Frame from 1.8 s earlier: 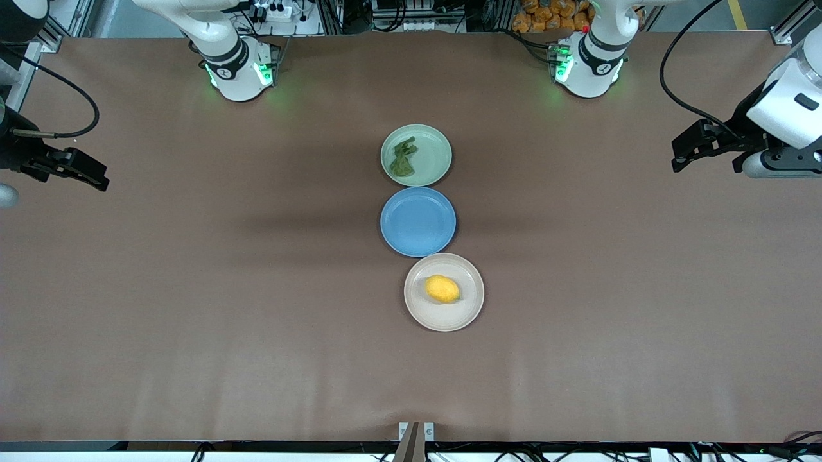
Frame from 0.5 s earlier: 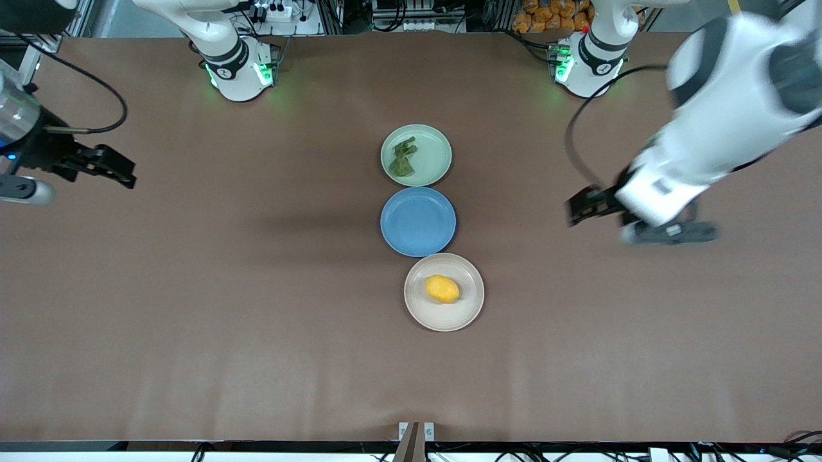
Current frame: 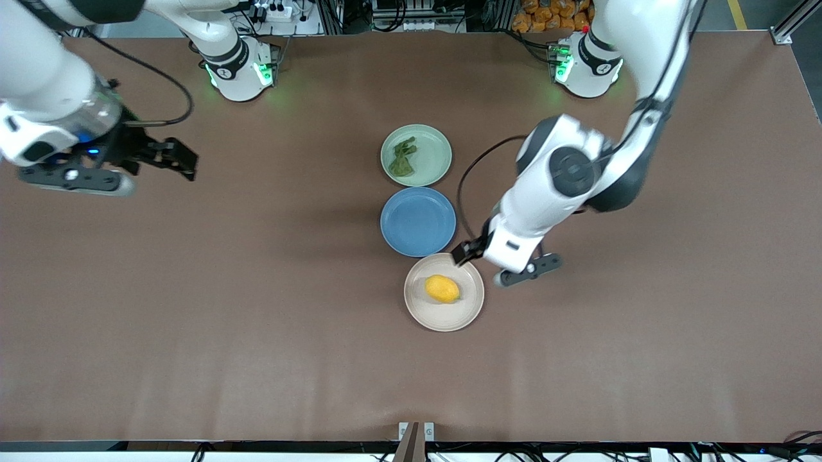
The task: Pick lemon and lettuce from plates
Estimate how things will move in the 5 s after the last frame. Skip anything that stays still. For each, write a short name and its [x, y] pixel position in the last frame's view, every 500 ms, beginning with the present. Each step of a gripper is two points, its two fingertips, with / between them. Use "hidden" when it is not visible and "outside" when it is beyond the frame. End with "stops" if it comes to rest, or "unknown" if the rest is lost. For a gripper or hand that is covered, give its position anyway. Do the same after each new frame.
yellow lemon: [442, 289] [442, 289] [442, 287] [443, 285] [447, 285] [518, 280] [554, 280] [590, 280] [600, 280] stops
green lettuce leaf: [403, 158] [403, 158] hidden hidden hidden hidden hidden hidden hidden [307, 190] [274, 202]
robot's left gripper: [461, 262]/[496, 250] [444, 294]/[469, 272] [432, 293]/[453, 269] [437, 295]/[456, 271] [441, 298]/[455, 282] [512, 292]/[533, 277] [602, 276]/[628, 273] [603, 282]/[626, 282] [588, 287]/[616, 283] [624, 280]/[664, 277] [682, 233]/[735, 229]
robot's right gripper: [139, 171]/[191, 176] [223, 172]/[272, 175] [318, 173]/[359, 170] [362, 166]/[398, 163] [383, 167]/[415, 162] [389, 167]/[419, 162] [392, 166]/[410, 163] [404, 168]/[404, 168] [389, 177]/[390, 177] [328, 198]/[329, 198] [256, 225]/[257, 225]

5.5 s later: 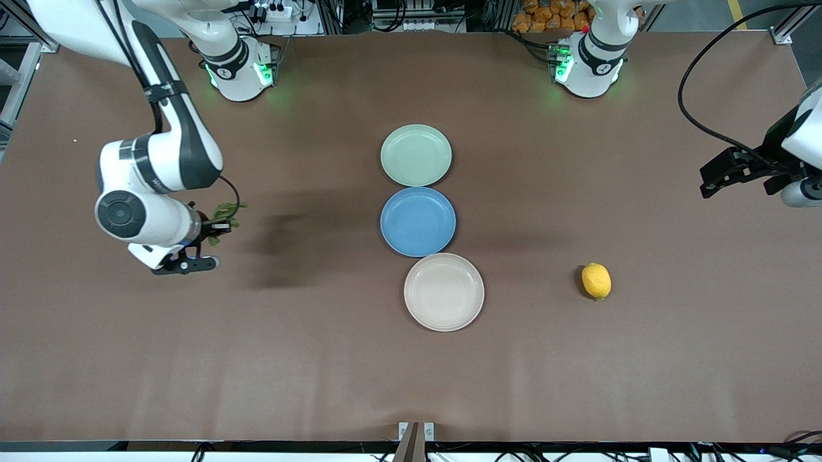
green lettuce leaf: [222, 221] [205, 238] [202, 256] stops
robot's left gripper: [705, 194]/[764, 190] [710, 187]/[769, 184] [708, 184]/[766, 182] [687, 182]/[744, 182] [680, 187]/[735, 187] [703, 173]/[761, 171] [729, 176]/[787, 170] [740, 176]/[799, 170] [740, 176]/[798, 170] [735, 176]/[793, 170] [720, 171]/[776, 169]
robot's right gripper: [214, 232]/[215, 232] [188, 238]/[198, 237] [161, 244]/[199, 242] [135, 252]/[178, 249] [86, 247]/[134, 247] [46, 220]/[98, 220] [43, 181]/[93, 182] [58, 179]/[106, 181] [57, 182]/[108, 183] [53, 185]/[104, 187] [42, 191]/[95, 193]

